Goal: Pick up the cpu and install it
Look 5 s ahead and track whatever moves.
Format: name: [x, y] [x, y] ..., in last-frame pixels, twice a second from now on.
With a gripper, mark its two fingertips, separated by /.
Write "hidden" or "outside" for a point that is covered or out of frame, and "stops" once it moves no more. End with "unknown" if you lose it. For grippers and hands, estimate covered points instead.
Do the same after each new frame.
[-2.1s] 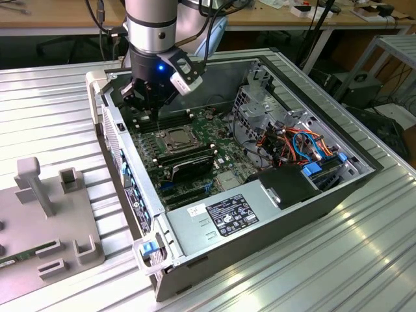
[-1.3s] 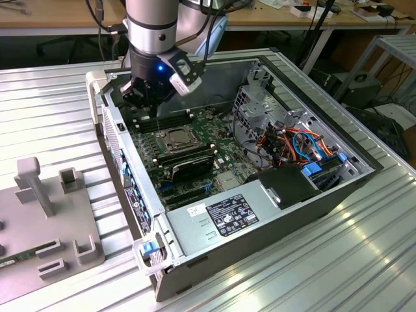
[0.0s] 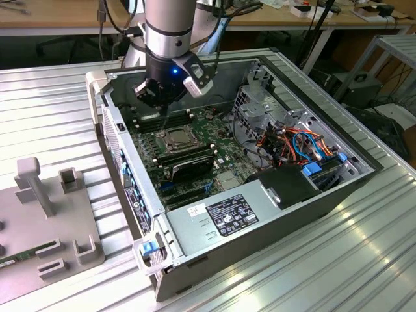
metal CPU socket lever: [165, 122] [168, 122] [170, 123] [171, 123] stops
gripper: [162, 117]/[162, 117] [174, 120]/[174, 120] [173, 119]/[173, 119] [173, 120]/[173, 120] [172, 119]/[171, 119] [171, 119]/[171, 119] [172, 120]/[171, 120] [172, 121]/[172, 121] [172, 123]/[172, 123] stops

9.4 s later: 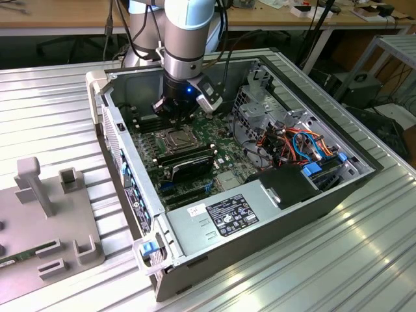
gripper: [177, 130]/[177, 130] [177, 130]/[177, 130] [177, 129]/[177, 129] [178, 127]/[177, 127] [178, 125]/[178, 126] [177, 126]/[177, 126] [174, 126]/[173, 126] [174, 124]/[174, 124] stops

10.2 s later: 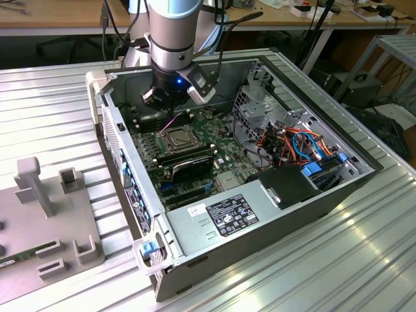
gripper: [171, 119]/[170, 119] [170, 119]/[170, 119] [170, 121]/[170, 121] [170, 121]/[170, 121] [171, 122]/[171, 122] [172, 123]/[172, 123] [173, 123]/[173, 123] [174, 124]/[174, 124] [175, 125]/[175, 125] stops

